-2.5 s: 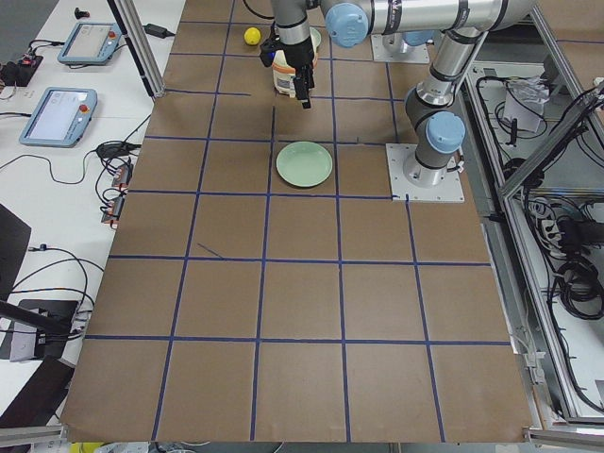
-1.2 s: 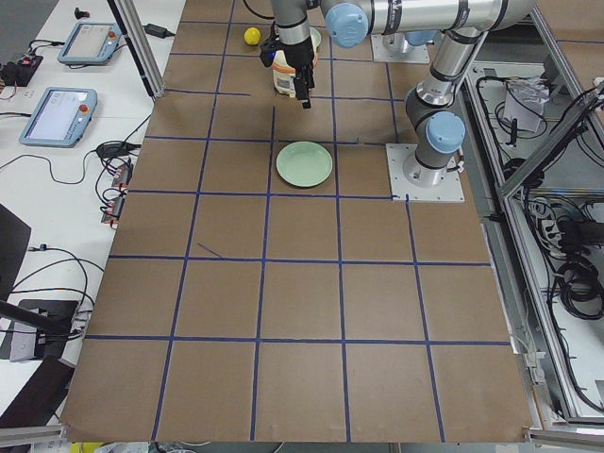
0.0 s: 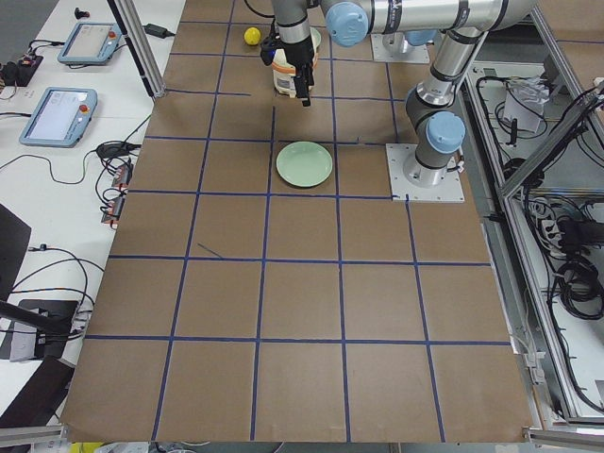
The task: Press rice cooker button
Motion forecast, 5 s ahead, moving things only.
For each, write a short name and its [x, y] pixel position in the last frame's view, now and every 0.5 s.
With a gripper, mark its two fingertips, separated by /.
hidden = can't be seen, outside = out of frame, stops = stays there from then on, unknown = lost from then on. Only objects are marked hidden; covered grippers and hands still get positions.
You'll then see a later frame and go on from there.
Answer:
black robot gripper: [305, 106]/[308, 105] [305, 102]/[308, 101] [305, 98]/[308, 97] stops

